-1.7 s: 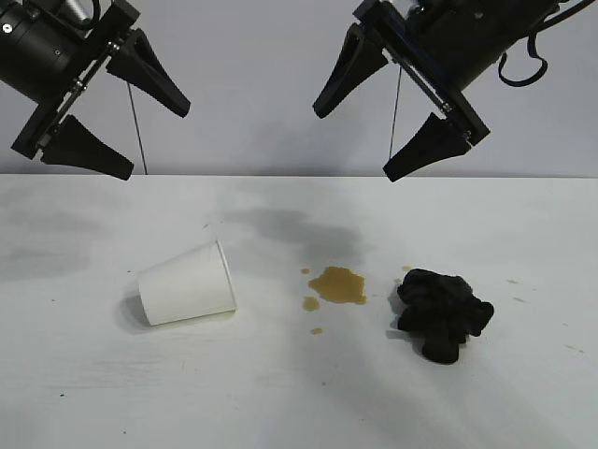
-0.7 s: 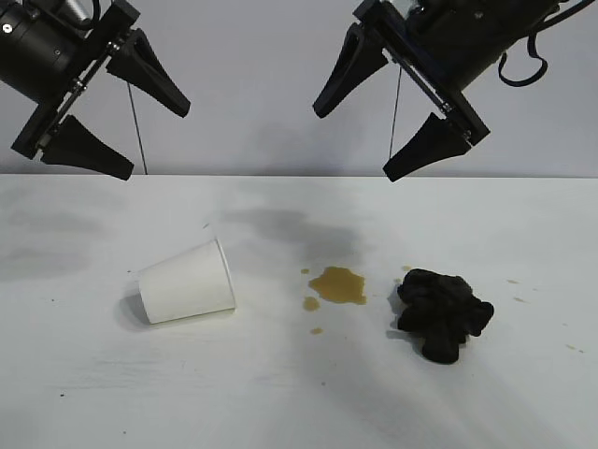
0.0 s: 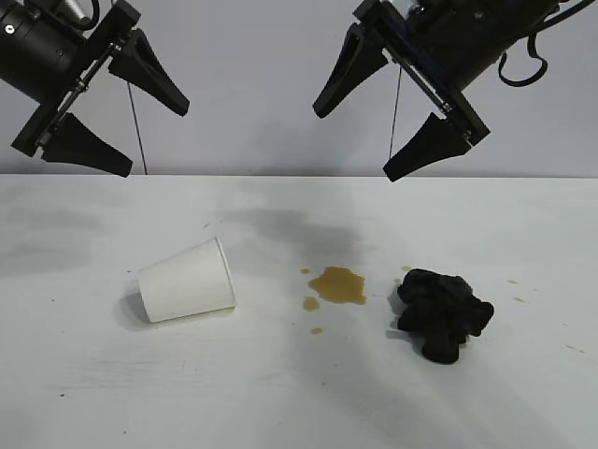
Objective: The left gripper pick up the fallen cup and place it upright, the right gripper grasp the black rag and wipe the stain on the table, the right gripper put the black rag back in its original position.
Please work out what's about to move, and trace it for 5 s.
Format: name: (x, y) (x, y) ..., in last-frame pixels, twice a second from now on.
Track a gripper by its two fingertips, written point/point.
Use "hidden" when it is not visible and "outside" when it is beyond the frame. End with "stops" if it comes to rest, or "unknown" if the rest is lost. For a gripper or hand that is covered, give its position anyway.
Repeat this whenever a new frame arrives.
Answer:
robot's left gripper: (149, 163)/(186, 124) (152, 158)/(179, 138) (175, 136)/(170, 155) (164, 200)/(165, 224) (161, 221)/(165, 252) (170, 222)/(182, 252) (173, 233)/(186, 262) (174, 268)/(187, 298) (200, 265)/(211, 299) (185, 274)/(195, 310) (181, 286)/(191, 322)

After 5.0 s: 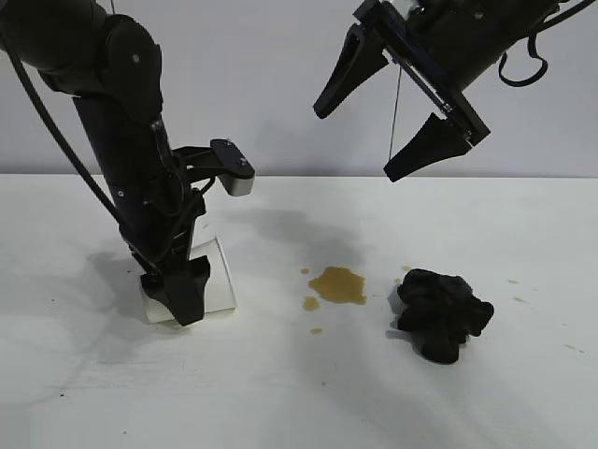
white paper cup: (188, 283) (185, 247) (182, 211) (189, 163) (204, 181) (196, 210) (184, 238) (191, 239) (197, 244) (197, 250) (198, 256)
robot's left gripper: (181, 286)/(191, 322) (183, 291)/(190, 315) (178, 228)/(191, 246) (197, 159)/(213, 158) (216, 190)/(228, 196) (197, 234)/(205, 247) (192, 239)/(197, 256) (202, 256)/(205, 275) (207, 241)/(210, 262) (208, 251)/(210, 272) (208, 260)/(210, 282)

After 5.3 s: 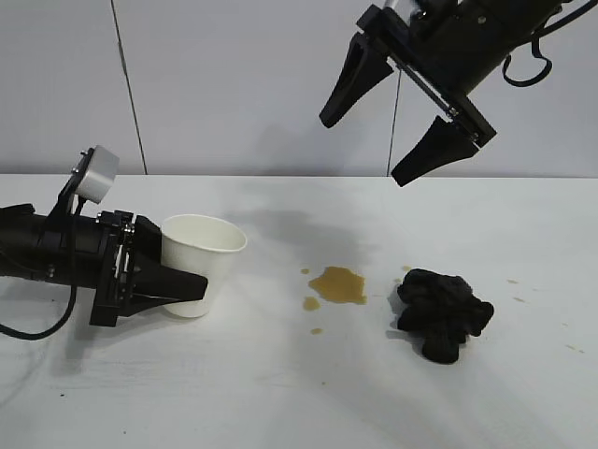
white paper cup: (200, 264) (191, 267) (188, 268) (189, 262) stops
robot's left gripper: (209, 266)/(211, 288) (209, 260)/(212, 289) (210, 246)/(214, 276) (204, 148)/(212, 170) (134, 126)/(157, 128) (92, 120)/(117, 126) (136, 116)/(169, 90) (138, 115)/(173, 74) (99, 102)/(141, 66) (95, 138)/(139, 99) (91, 135)/(135, 99)
robot's right gripper: (341, 138)/(385, 174) (341, 138)/(385, 174) (341, 138)/(385, 174) (341, 138)/(385, 174) (341, 139)/(384, 173) (347, 146)/(388, 175) (342, 139)/(382, 171) (347, 155)/(389, 182) (353, 186)/(399, 202) (373, 194)/(421, 203) (410, 213)/(460, 215)

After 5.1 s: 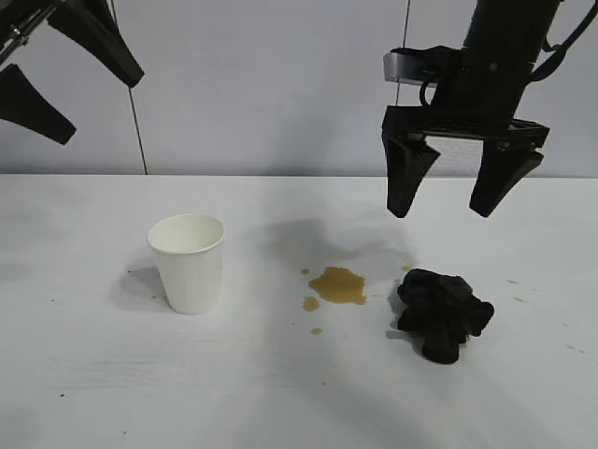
black rag: (443, 312) (443, 312) (443, 312) (445, 315) (407, 288) (366, 260) (316, 265) (309, 301) (301, 292) (309, 275) (352, 270)
robot's right gripper: (414, 217)/(465, 217) (425, 289)/(473, 284) (434, 307)/(477, 298) (438, 316)/(468, 310) (437, 320)/(446, 319) (371, 256)/(379, 257) (318, 267)/(326, 267) (303, 311)/(311, 310) (297, 296)/(305, 296) (302, 287)/(311, 287) (359, 275)/(367, 275)

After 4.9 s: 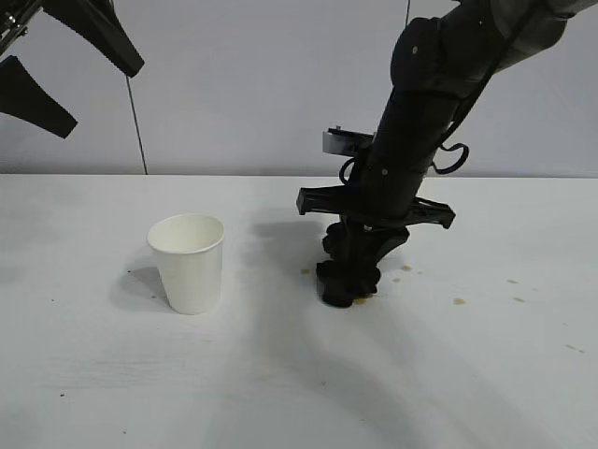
black rag: (349, 265) (368, 293) (303, 275) (295, 260) (317, 254) (351, 260) (352, 246) (367, 269) (373, 283) (383, 279) (443, 271)
robot's right gripper: (350, 272)/(358, 273) (363, 292)/(371, 292) (295, 277)/(303, 278) (293, 266)/(301, 267) (305, 262)/(313, 263) (354, 262)/(362, 261) (354, 250)/(362, 249) (361, 280)/(369, 278) (377, 290)/(385, 288) (378, 293)/(385, 291) (445, 286)/(453, 285)

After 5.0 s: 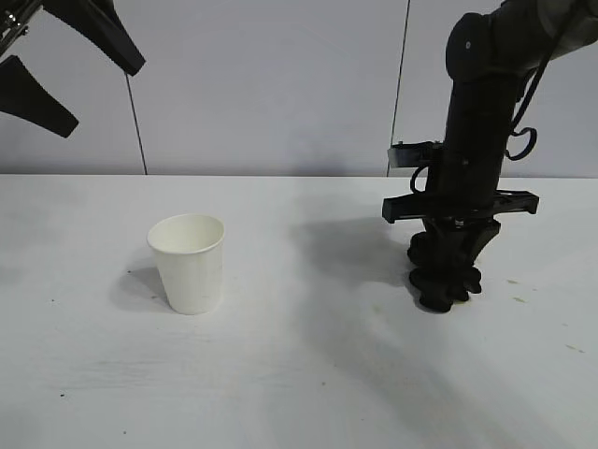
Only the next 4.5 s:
black rag: (444, 270) (427, 283) (378, 307) (425, 302) (487, 295) (540, 289) (523, 293) (507, 297) stops
robot's left gripper: (91, 122)/(134, 82) (91, 122)/(135, 82) (92, 121)/(135, 82) (91, 122)/(134, 82) (91, 122)/(134, 82) (92, 121)/(135, 81) (92, 121)/(135, 81) (92, 120)/(135, 81) (103, 110)/(145, 68) (103, 110)/(145, 68)
robot's right gripper: (445, 286)/(453, 285) (423, 284)/(431, 283) (372, 309)/(380, 307) (423, 304)/(431, 302) (501, 313)/(510, 311) (538, 295)/(547, 294) (495, 290)/(527, 292) (428, 181)/(473, 199) (358, 95)/(395, 140) (357, 94)/(393, 140)

